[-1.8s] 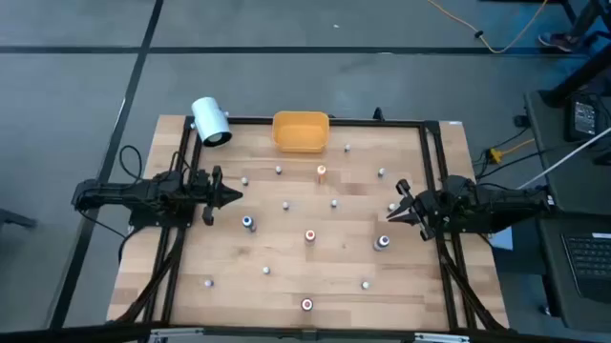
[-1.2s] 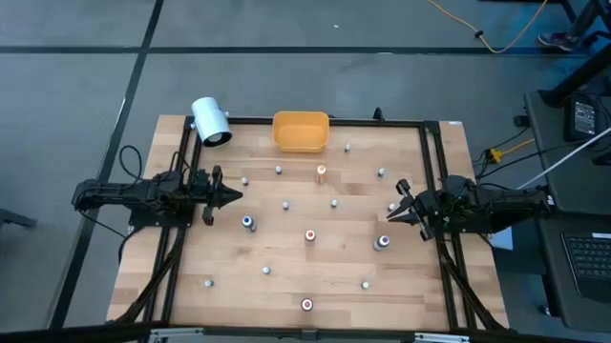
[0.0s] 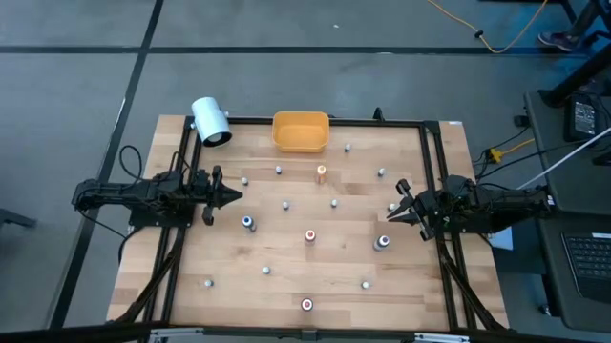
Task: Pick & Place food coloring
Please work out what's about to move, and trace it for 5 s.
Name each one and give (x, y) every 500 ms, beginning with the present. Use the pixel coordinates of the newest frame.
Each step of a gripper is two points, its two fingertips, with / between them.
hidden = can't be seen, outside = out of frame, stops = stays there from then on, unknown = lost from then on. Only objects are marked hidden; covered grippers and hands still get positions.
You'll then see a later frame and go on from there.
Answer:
robot's left gripper: (243, 195)/(243, 196) (243, 195)/(243, 196) (243, 195)/(243, 196) (243, 190)/(243, 191) (243, 180)/(243, 181) (238, 166)/(238, 167) (235, 161)/(235, 162) (235, 161)/(235, 161) (217, 139)/(217, 139) (223, 135)/(223, 136) (226, 149)/(230, 155)
robot's right gripper: (388, 220)/(387, 218) (388, 220)/(387, 218) (388, 220)/(387, 218) (388, 220)/(387, 218) (388, 220)/(386, 217) (385, 209)/(384, 206) (384, 202)/(384, 200) (384, 201)/(383, 199) (391, 184)/(391, 181) (382, 166)/(382, 162) (377, 165)/(379, 153)

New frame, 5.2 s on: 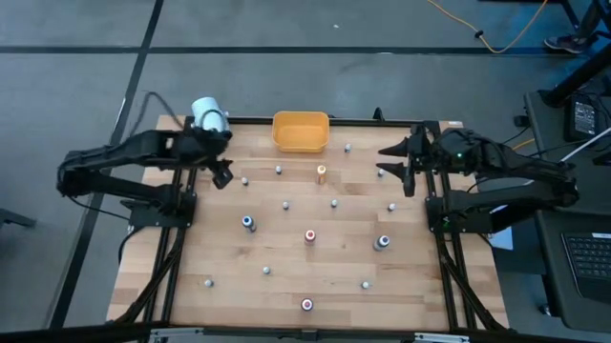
robot's left gripper: (226, 152)/(233, 162) (236, 161)/(244, 175) (241, 170)/(247, 184) (244, 175)/(249, 188) (245, 177)/(248, 182) (252, 168)/(253, 170) (262, 124)/(263, 127) (285, 106)/(286, 110) (289, 113)/(291, 116) (288, 124)/(289, 127) (288, 131)/(289, 134)

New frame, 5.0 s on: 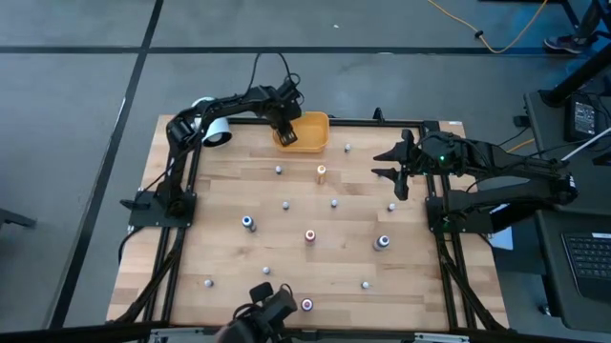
robot's left gripper: (288, 131)/(289, 134) (287, 129)/(288, 132) (287, 127)/(289, 132) (293, 118)/(295, 126) (266, 126)/(267, 135) (264, 151)/(266, 161) (273, 158)/(277, 172) (278, 163)/(281, 176) (279, 167)/(281, 172) (284, 151)/(285, 154) (281, 120)/(283, 123)

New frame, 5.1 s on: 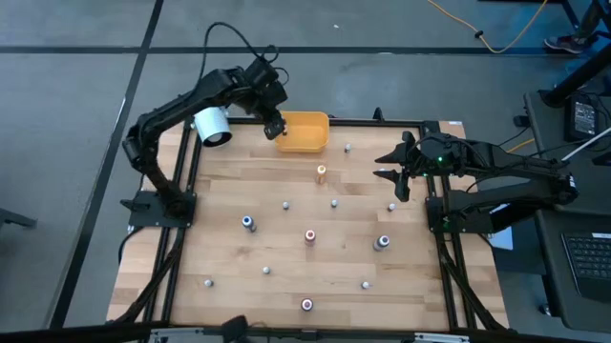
robot's left gripper: (282, 119)/(284, 122) (288, 129)/(289, 132) (285, 138)/(286, 141) (284, 138)/(286, 141) (282, 139)/(284, 143) (291, 127)/(293, 134) (284, 118)/(284, 127) (261, 160)/(257, 170) (277, 180)/(275, 189) (288, 179)/(289, 193) (288, 192)/(287, 207)

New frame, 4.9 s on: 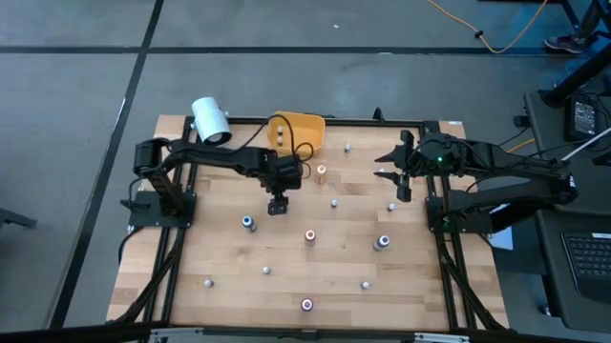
robot's left gripper: (288, 190)/(288, 205) (285, 197)/(284, 211) (289, 199)/(288, 210) (287, 204)/(286, 211) (287, 206)/(287, 210) (289, 182)/(289, 186) (268, 148)/(269, 152) (274, 125)/(275, 129) (285, 122)/(285, 125) (289, 129)/(290, 132) (289, 129)/(289, 132)

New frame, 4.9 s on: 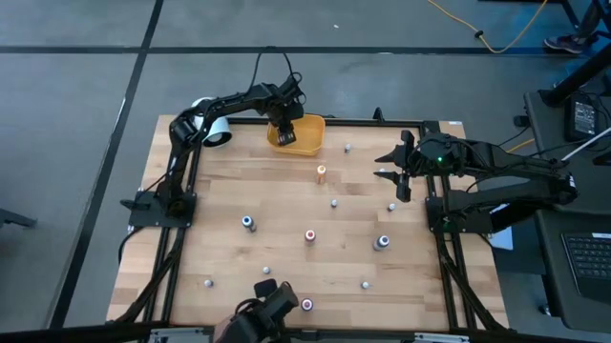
robot's left gripper: (289, 129)/(290, 132) (289, 128)/(290, 131) (287, 126)/(289, 130) (285, 124)/(287, 129) (278, 120)/(279, 126) (223, 181)/(221, 187) (201, 216)/(199, 221) (210, 255)/(210, 259) (206, 300)/(206, 304) (195, 283)/(201, 291) (197, 272)/(209, 284)

